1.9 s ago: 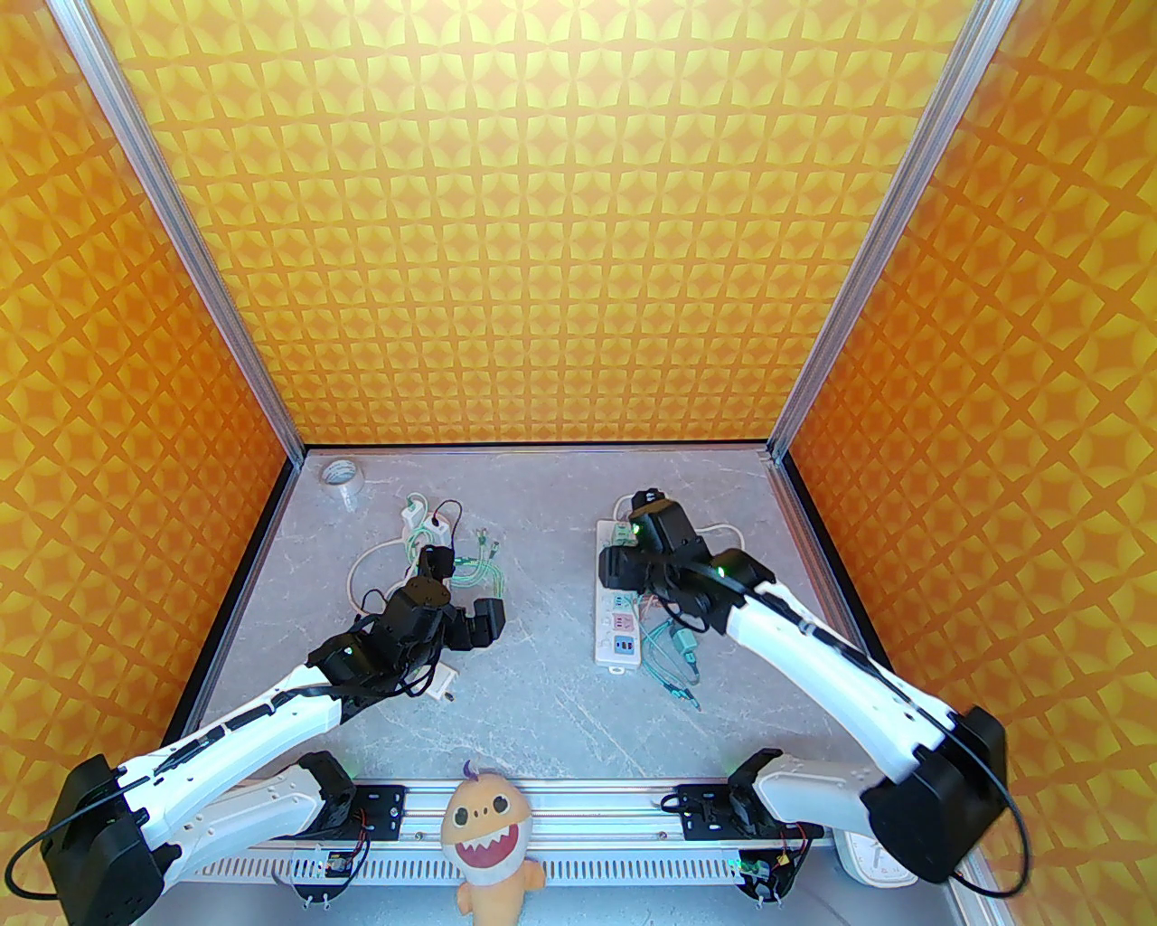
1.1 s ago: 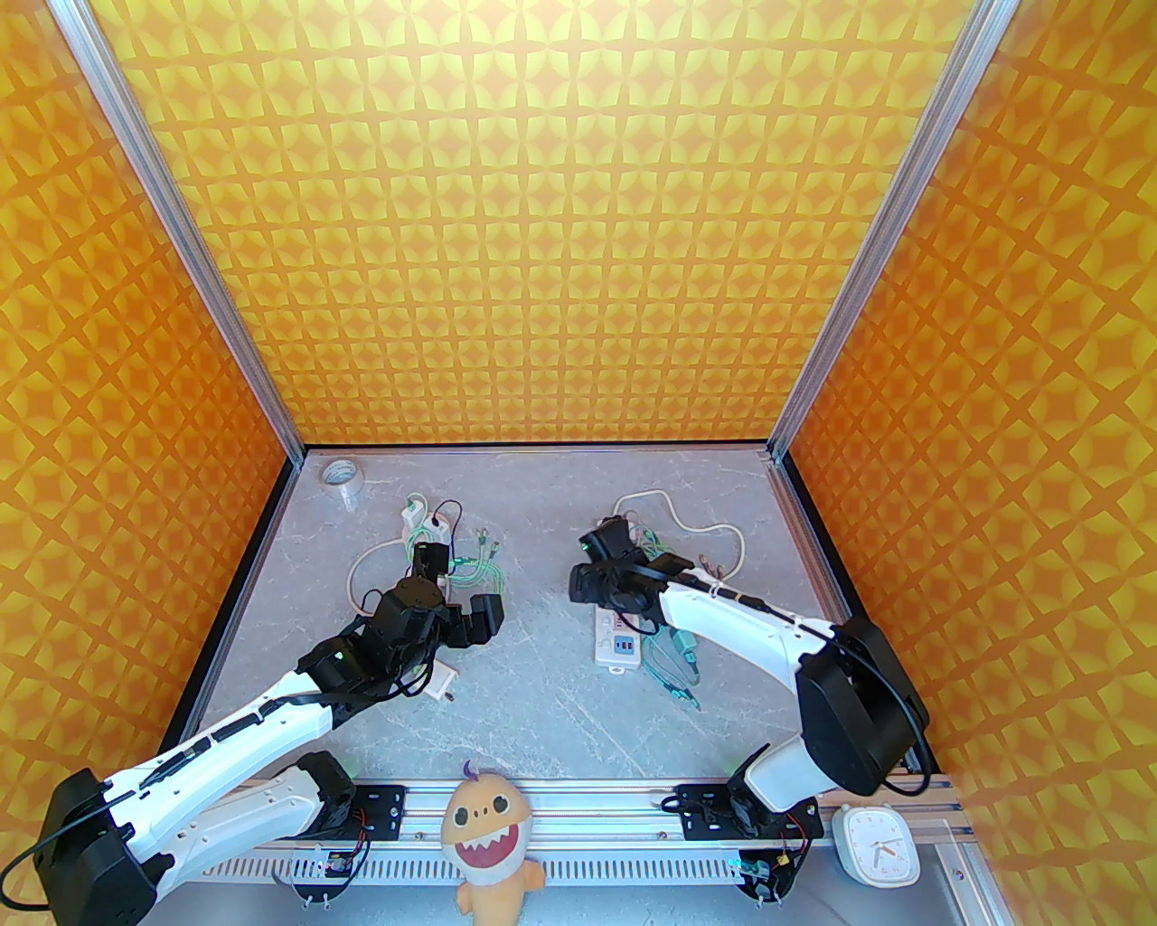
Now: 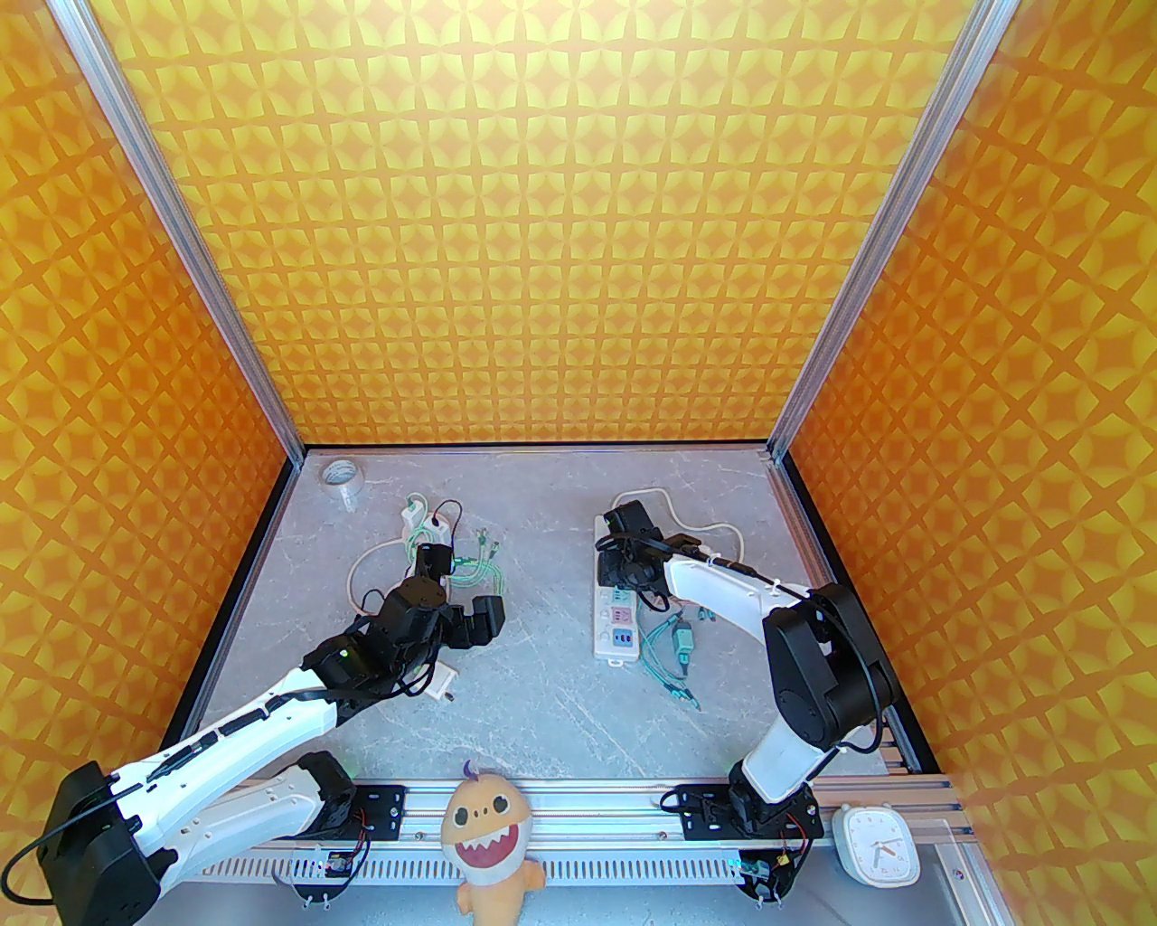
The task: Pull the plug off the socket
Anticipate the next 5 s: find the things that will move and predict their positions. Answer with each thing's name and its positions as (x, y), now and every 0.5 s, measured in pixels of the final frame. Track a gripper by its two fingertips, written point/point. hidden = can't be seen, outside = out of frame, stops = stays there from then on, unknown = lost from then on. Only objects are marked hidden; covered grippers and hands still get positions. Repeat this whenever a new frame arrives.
long white power strip: (616, 590) (601, 594) (586, 599) stops
teal charger with cable: (682, 638) (680, 639) (679, 640) (678, 640) (678, 640) (677, 640) (673, 637) (665, 630) (660, 625) stops
left gripper: (501, 606)/(495, 633) (518, 602)/(515, 627) (536, 598)/(534, 620) (549, 594)/(549, 614) (557, 591)/(557, 608) (562, 590)/(562, 606) (564, 590)/(564, 606) (563, 590)/(563, 606) (553, 592)/(554, 609) (539, 585)/(541, 605) (524, 573)/(525, 596)
right gripper: (604, 582)/(606, 562) (590, 587)/(590, 567) (576, 591)/(575, 571) (568, 593)/(567, 573) (571, 592)/(569, 572) (571, 591)/(568, 572) (581, 584)/(576, 565) (604, 566)/(601, 547) (629, 553)/(628, 534) (664, 549)/(664, 529) (696, 553)/(697, 535)

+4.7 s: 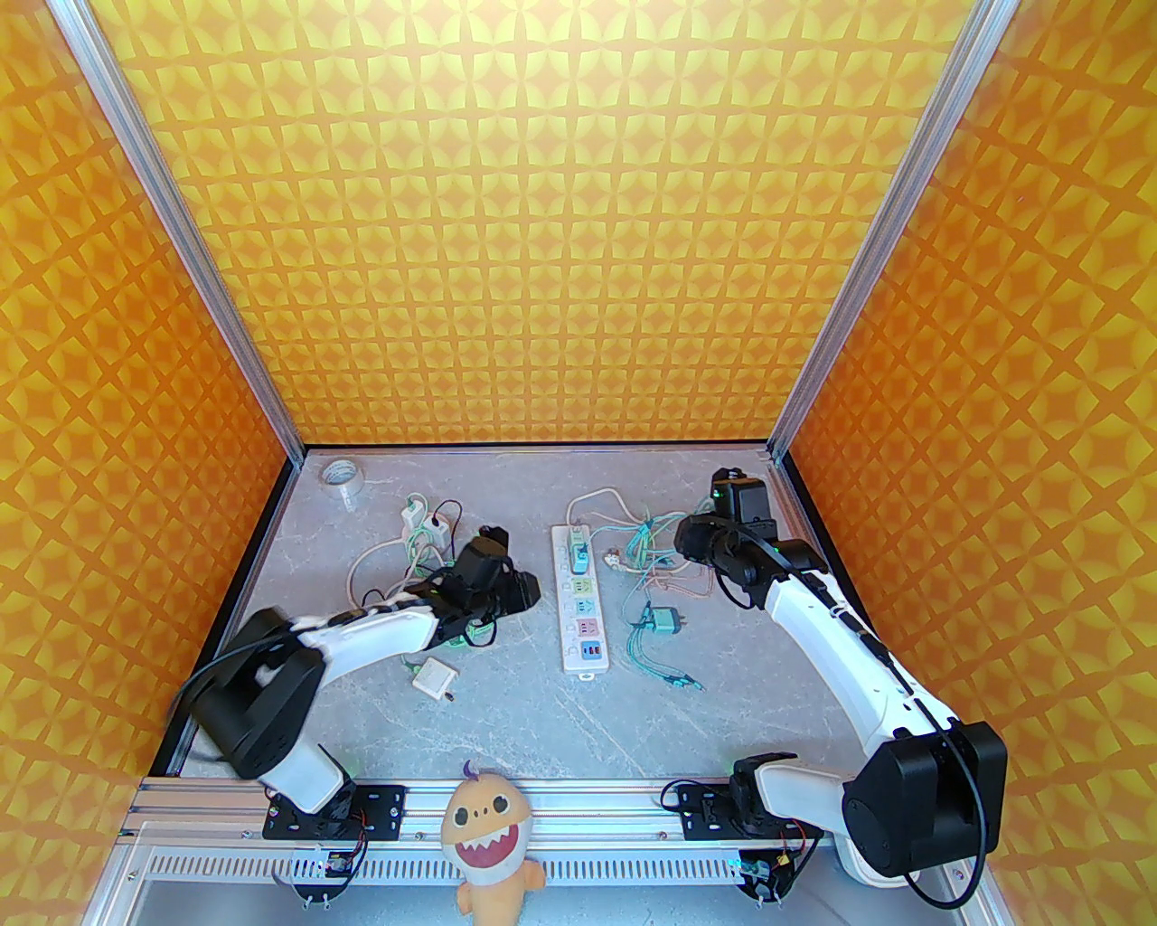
light green charger plug: hidden hidden (679, 577) (673, 595) hidden (673, 602) stops
left gripper: (535, 579)/(537, 600) (517, 570)/(517, 593) (514, 578)/(512, 602) (515, 575)/(514, 599) (514, 567)/(514, 590) (512, 559)/(512, 582) (512, 561)/(512, 584) (528, 561)/(529, 581) (545, 561)/(546, 578) (554, 562)/(555, 579) (556, 563)/(558, 579)
right gripper: (680, 548)/(680, 528) (707, 557)/(709, 539) (677, 568)/(679, 551) (639, 580)/(640, 560) (594, 579)/(594, 558) (564, 566)/(564, 546) (564, 566)/(562, 548) (565, 571)/(562, 553) stops

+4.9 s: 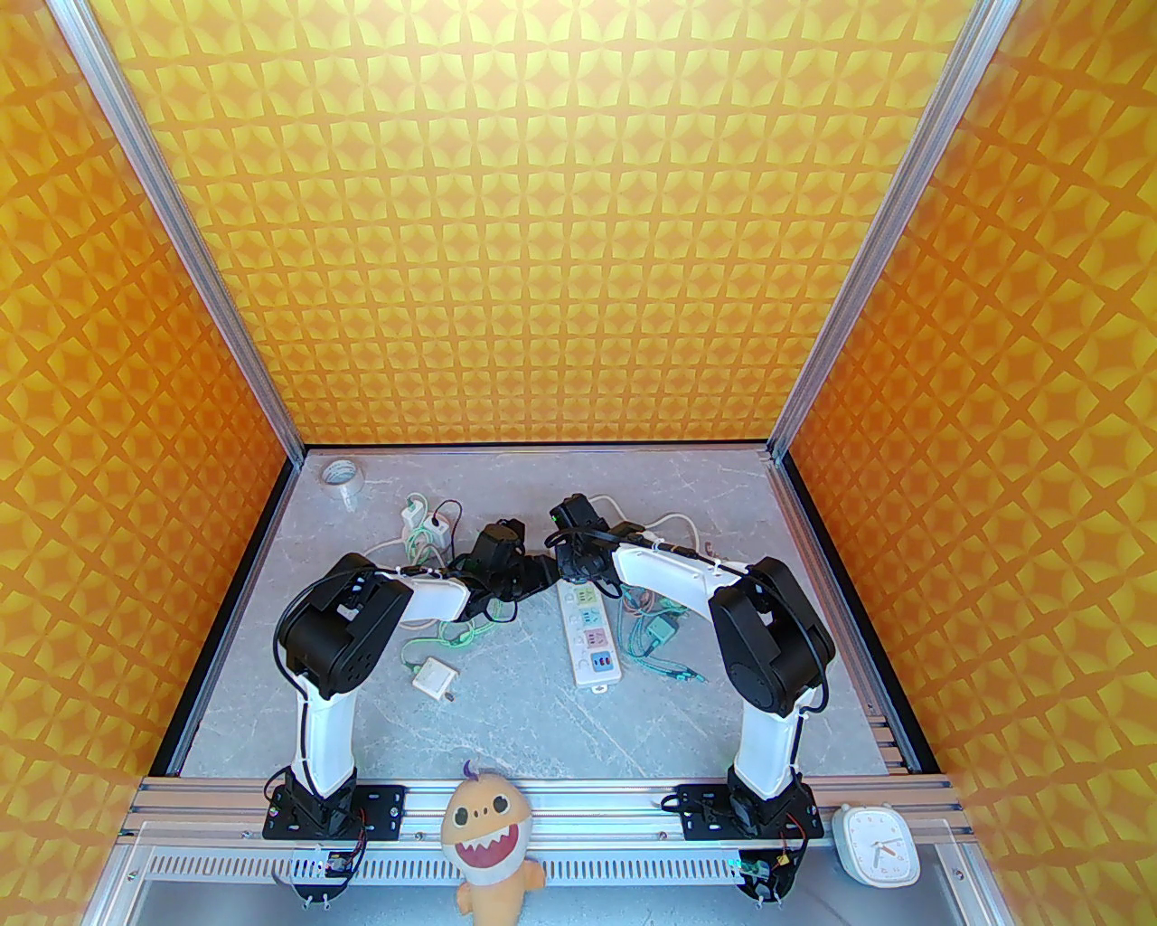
left gripper: (555, 562)/(557, 579) (562, 564)/(564, 581) (561, 564)/(563, 581) (561, 564)/(563, 581) (561, 564)/(563, 581) (559, 563)/(561, 581) (558, 562)/(560, 581) (557, 562)/(559, 581) (549, 559)/(553, 578) (539, 544)/(542, 566) (515, 546)/(519, 567)
right gripper: (568, 577)/(564, 559) (577, 575)/(573, 557) (572, 578)/(568, 560) (574, 577)/(571, 558) (599, 602)/(597, 582) (636, 673)/(634, 653) (648, 691)/(646, 671) (653, 696)/(651, 676) (641, 671)/(641, 644) (611, 606)/(611, 579) (573, 578)/(573, 554)

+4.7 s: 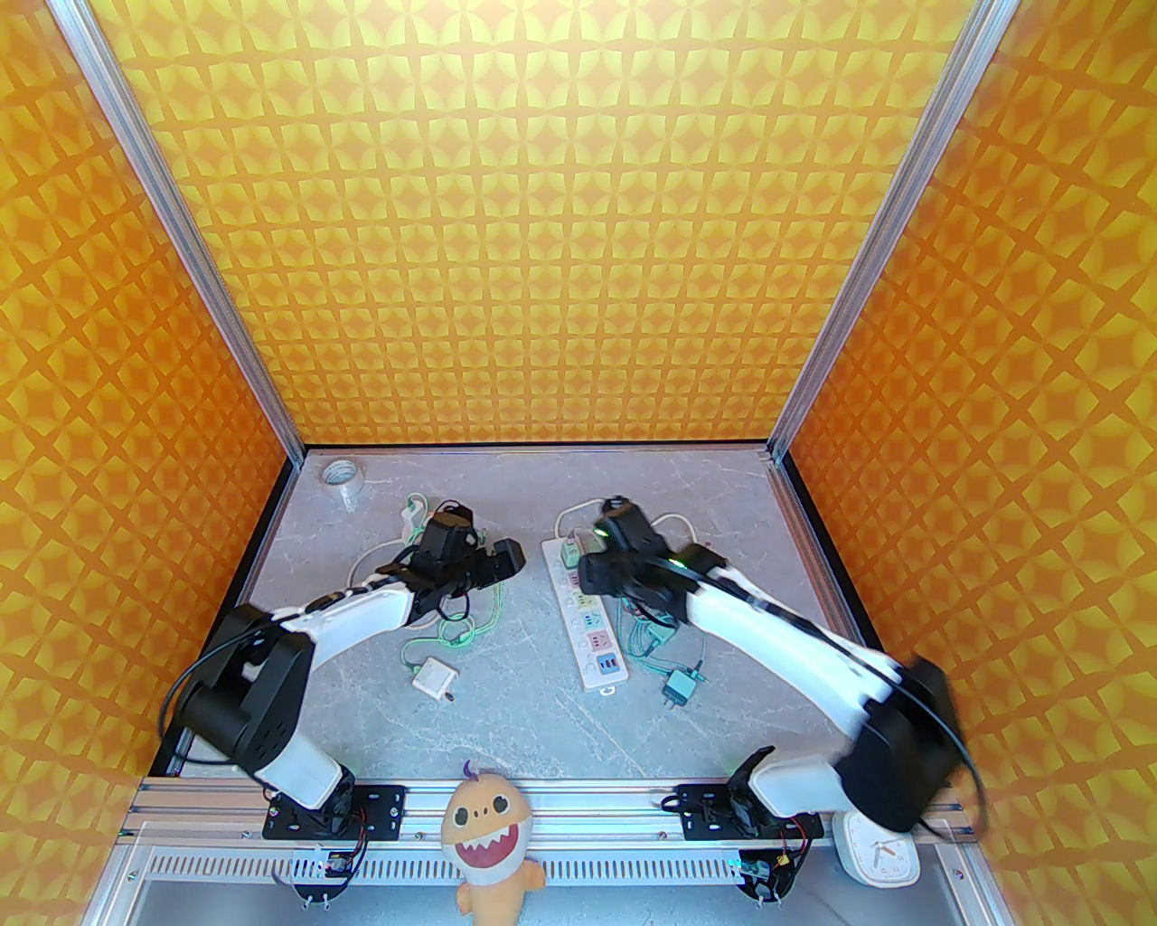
light green charger plug: (569, 553) hidden hidden hidden hidden hidden hidden hidden hidden (624, 499) (630, 500)
left gripper: (519, 544)/(523, 566) (513, 547)/(517, 567) (512, 548)/(516, 568) (523, 546)/(525, 565) (534, 544)/(536, 561) (539, 546)/(541, 562) (543, 547)/(545, 564) (544, 546)/(546, 564) (541, 540)/(542, 559) (532, 524)/(533, 546) (492, 556)/(490, 583)
right gripper: (582, 586)/(582, 561) (567, 572)/(566, 549) (558, 564)/(555, 543) (553, 565)/(550, 545) (550, 570)/(545, 550) (551, 573)/(547, 552) (554, 573)/(550, 552) (562, 556)/(559, 537) (586, 526)/(584, 508) (618, 501)/(615, 487) (628, 502)/(620, 487)

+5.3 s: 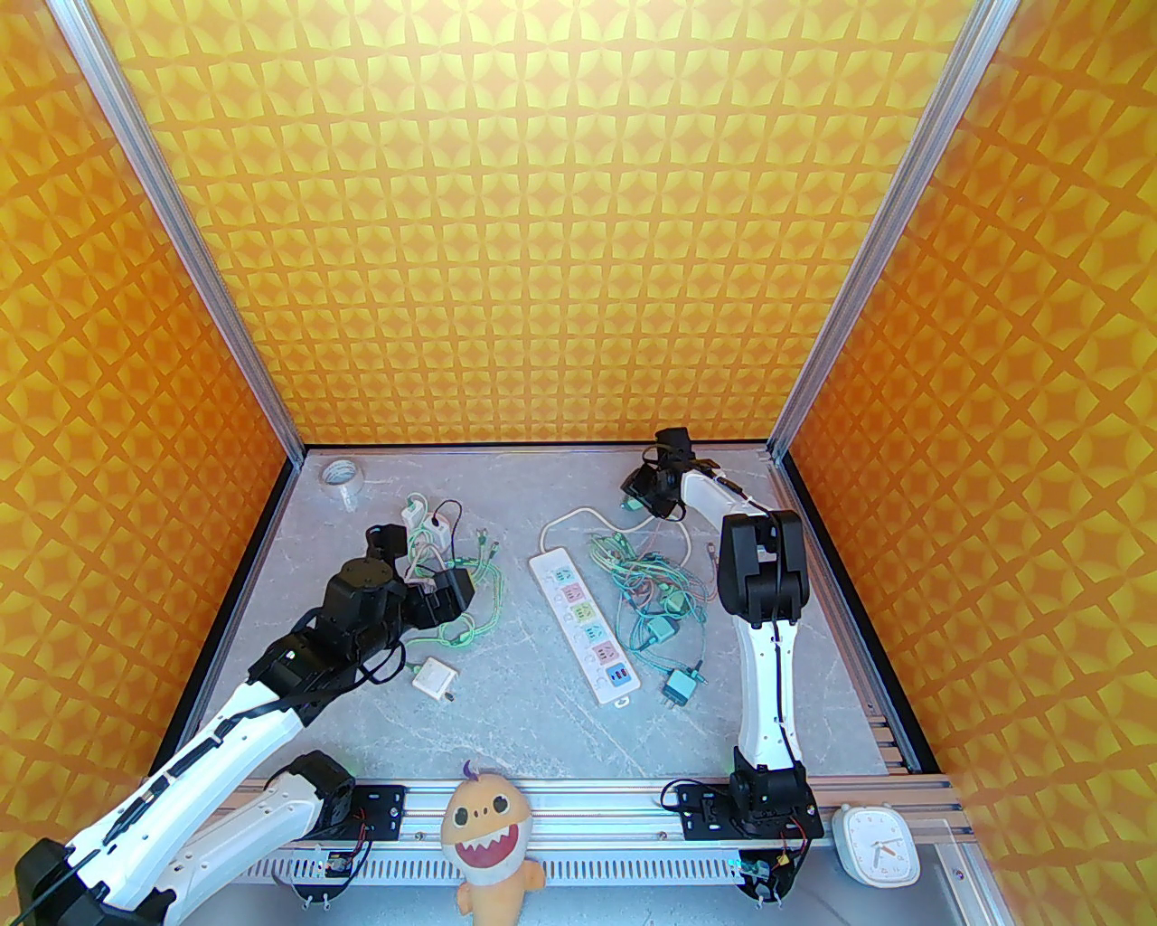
small white socket with plugs: (425, 530) (425, 530) (425, 530) (425, 530) (425, 530) (425, 530) (437, 533) (457, 537) (495, 559) stops
left gripper: (468, 575)/(465, 606) (465, 579)/(461, 609) (462, 579)/(458, 610) (447, 570)/(445, 600) (429, 544)/(430, 569) (404, 488)/(409, 509) (399, 486)/(401, 504) (434, 503)/(430, 519) (486, 515)/(483, 532) (452, 521)/(452, 544) (500, 577)/(497, 603)
right gripper: (634, 503)/(624, 487) (654, 521)/(611, 477) (650, 523)/(606, 475) (609, 538)/(566, 504) (552, 560)/(537, 542) (553, 559)/(539, 539) (553, 559)/(539, 539) (553, 559)/(539, 539) (551, 562)/(537, 543) (537, 561)/(524, 541) (543, 548)/(531, 532)

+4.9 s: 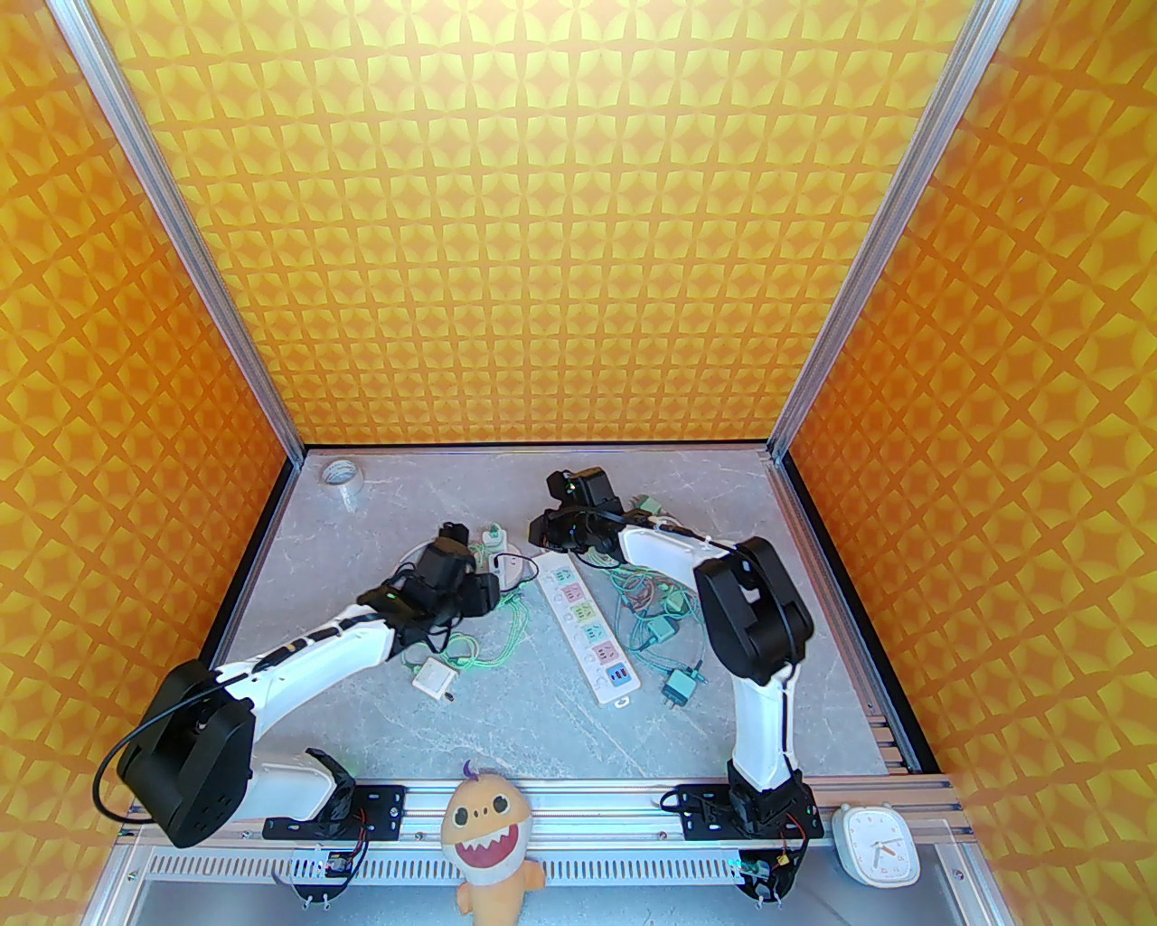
left gripper: (495, 581)/(492, 606) (519, 562)/(517, 591) (523, 555)/(519, 582) (500, 555)/(498, 582) (500, 553)/(498, 581) (505, 550)/(503, 579) stops
right gripper: (544, 548)/(532, 532) (541, 550)/(528, 535) (541, 550)/(526, 535) (516, 568)/(505, 553) (518, 570)/(507, 556) (526, 568)/(515, 554) (530, 566)/(519, 551) (527, 565)/(516, 551) stops

